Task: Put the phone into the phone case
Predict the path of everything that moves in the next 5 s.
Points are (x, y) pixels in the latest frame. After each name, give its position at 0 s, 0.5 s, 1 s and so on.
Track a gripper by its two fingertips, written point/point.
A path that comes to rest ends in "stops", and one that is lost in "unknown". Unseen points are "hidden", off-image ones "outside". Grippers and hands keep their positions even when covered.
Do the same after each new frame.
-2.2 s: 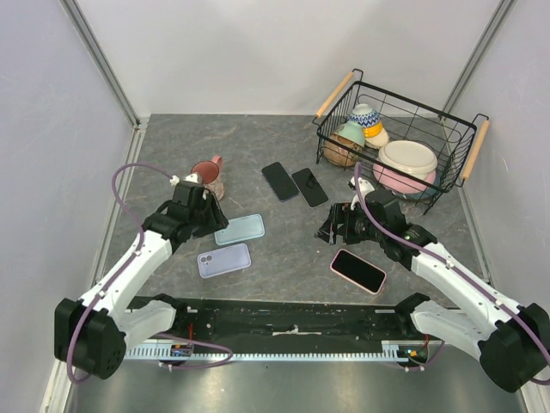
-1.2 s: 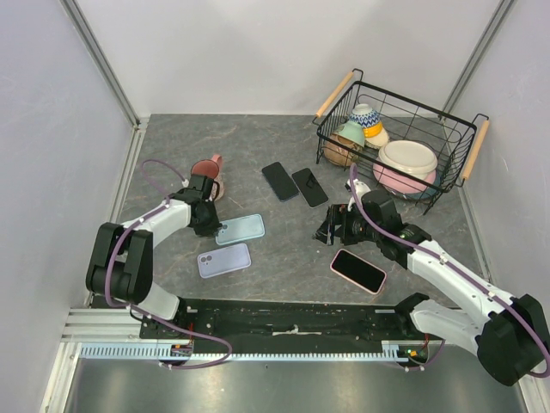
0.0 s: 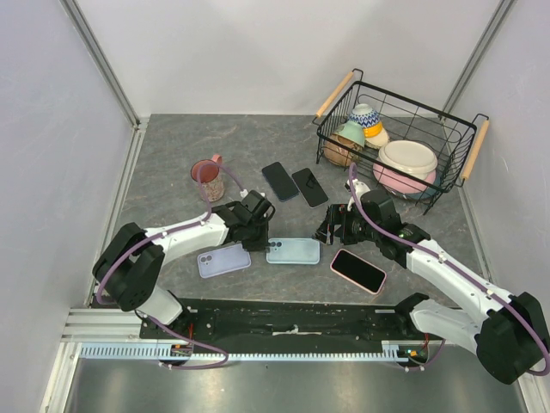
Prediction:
black phone with silver edge: (309, 188) (309, 188) (309, 188) (309, 188) (309, 188) (309, 188) (310, 188) (313, 195) (319, 214) (321, 229) (320, 226)
robot's left gripper: (268, 249)/(268, 249) (261, 250)/(277, 249) (261, 240)/(278, 238) (254, 225)/(268, 223) (264, 183)/(277, 182) (282, 153)/(294, 152) (294, 163)/(304, 162) (300, 181)/(307, 180) (298, 216)/(305, 214) (297, 230)/(305, 228) (297, 224)/(305, 221)
robot's right gripper: (313, 235)/(333, 233) (313, 235)/(333, 233) (313, 236)/(334, 234) (314, 236)/(336, 235) (312, 225)/(334, 228) (315, 212)/(336, 218) (313, 210)/(333, 219) (314, 208)/(334, 217) (323, 217)/(343, 226) (326, 229)/(347, 236) (322, 221)/(342, 226)

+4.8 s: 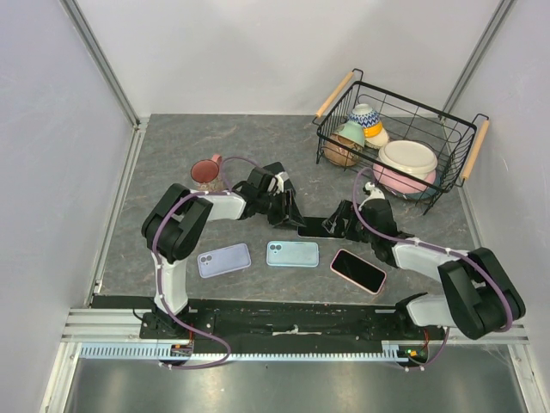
black phone with silver edge: (321, 227) (316, 222) (311, 216) (288, 206) (277, 208) (280, 216) (281, 221) (280, 225) (278, 226) (292, 221) (313, 214)
robot's left gripper: (298, 227)/(306, 225) (302, 223)/(307, 221) (307, 219)/(307, 219) (285, 205)/(285, 205) (266, 208)/(267, 208) (270, 217)/(270, 217) (270, 223)/(270, 223) (270, 224)/(270, 225) (261, 213)/(267, 219) (233, 214)/(247, 214) (244, 228)/(257, 228)
robot's right gripper: (324, 224)/(345, 229) (316, 223)/(334, 227) (317, 229)/(336, 234) (322, 233)/(342, 236) (315, 223)/(330, 223) (309, 229)/(313, 222) (298, 238)/(299, 233) (297, 236)/(297, 236) (296, 239)/(296, 239) (304, 238)/(304, 238) (331, 223)/(331, 223)

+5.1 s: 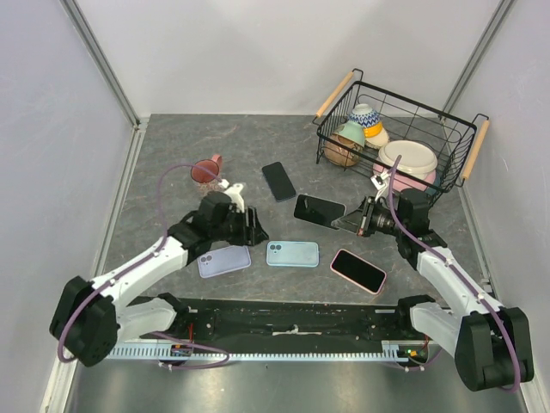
black phone with silver edge: (320, 212) (314, 218) (299, 231) (295, 243) (294, 249) (292, 251) stops
robot's left gripper: (254, 235)/(267, 236) (262, 241)/(278, 244) (247, 232)/(265, 233) (240, 239)/(257, 239) (243, 243)/(260, 243) (251, 244)/(265, 245) (263, 241)/(273, 241) (269, 239)/(277, 240) (275, 238)/(283, 239) (278, 230)/(287, 232) (292, 249)/(292, 249)
robot's right gripper: (333, 223)/(333, 223) (331, 227)/(331, 227) (316, 238)/(316, 238) (308, 253)/(308, 253) (309, 254)/(309, 254) (308, 257)/(308, 257) (309, 259)/(309, 259) stops

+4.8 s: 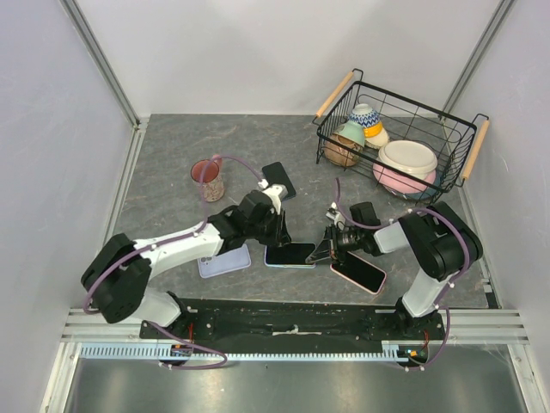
robot's left gripper: (287, 238)/(290, 239) (297, 254)/(297, 254) (303, 253)/(303, 253) (302, 253)/(302, 253) (300, 256)/(300, 256) (301, 258)/(301, 258) stops
robot's right gripper: (308, 263)/(308, 263) (306, 262)/(306, 262) (303, 261)/(308, 262) (301, 260)/(310, 261) (303, 258)/(314, 258) (316, 252)/(329, 250) (311, 250)/(324, 249) (312, 258)/(315, 258) (312, 259)/(314, 259) (311, 258)/(316, 258) (310, 246)/(329, 245)

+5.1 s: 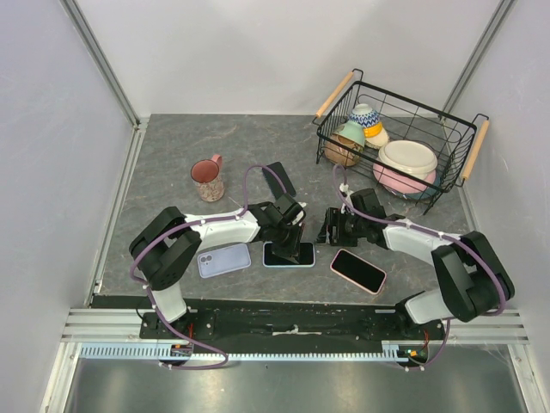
light blue phone case: (289, 255) (289, 255) (289, 255) (286, 259) (285, 261) (285, 259) (285, 257) (286, 257) (297, 256) (323, 253) (331, 255)
black phone with silver edge: (289, 254) (289, 254) (289, 254) (286, 259) (285, 260) (285, 259) (285, 257) (286, 257) (297, 256) (323, 253) (331, 255)
phone in pink case: (358, 271) (358, 271) (358, 271) (358, 271) (358, 271) (358, 271) (358, 271) (358, 271) (360, 272) (372, 276) (381, 279)
robot's left gripper: (298, 260)/(298, 260) (302, 258)/(302, 258) (307, 254)/(307, 254) (306, 256)/(306, 256) (295, 252)/(295, 252) (261, 243)/(273, 242) (255, 254)/(265, 252) (258, 258)/(265, 257) (271, 258)/(273, 257) (301, 243)/(303, 243) (306, 241)/(314, 241)
robot's right gripper: (315, 242)/(329, 243) (311, 245)/(315, 246) (311, 245)/(314, 246) (306, 245)/(308, 245) (305, 241)/(306, 241) (306, 243)/(321, 243) (308, 239)/(327, 240) (309, 239)/(328, 240) (313, 234)/(331, 236) (317, 230)/(335, 232) (320, 232)/(339, 234)

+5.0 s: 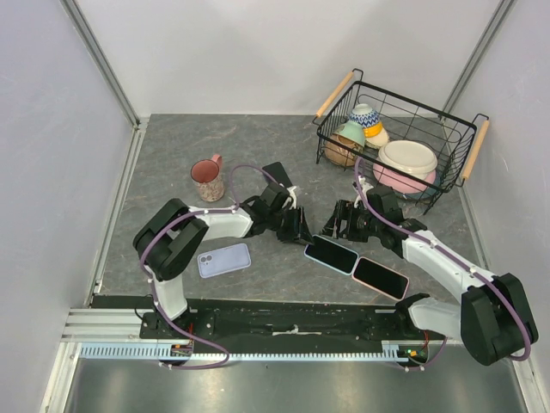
lavender phone case: (224, 261) (224, 261) (224, 261) (224, 261) (223, 261) (222, 262) (252, 248) (273, 246) (278, 244) stops
robot's left gripper: (307, 243)/(314, 242) (266, 223)/(278, 223) (228, 220)/(244, 219) (223, 219)/(238, 218) (221, 219)/(236, 218) (220, 222)/(235, 221) (221, 224)/(237, 223) (227, 226)/(243, 225) (231, 228)/(248, 228) (237, 232)/(254, 233) (243, 223)/(260, 223)
robot's right gripper: (320, 232)/(339, 234) (321, 234)/(340, 236) (312, 245)/(331, 245) (274, 249)/(289, 244) (249, 248)/(256, 245) (247, 251)/(247, 251) (274, 241)/(274, 241) (300, 240)/(300, 240) (296, 241)/(312, 235) (298, 229)/(319, 222) (295, 229)/(315, 225)

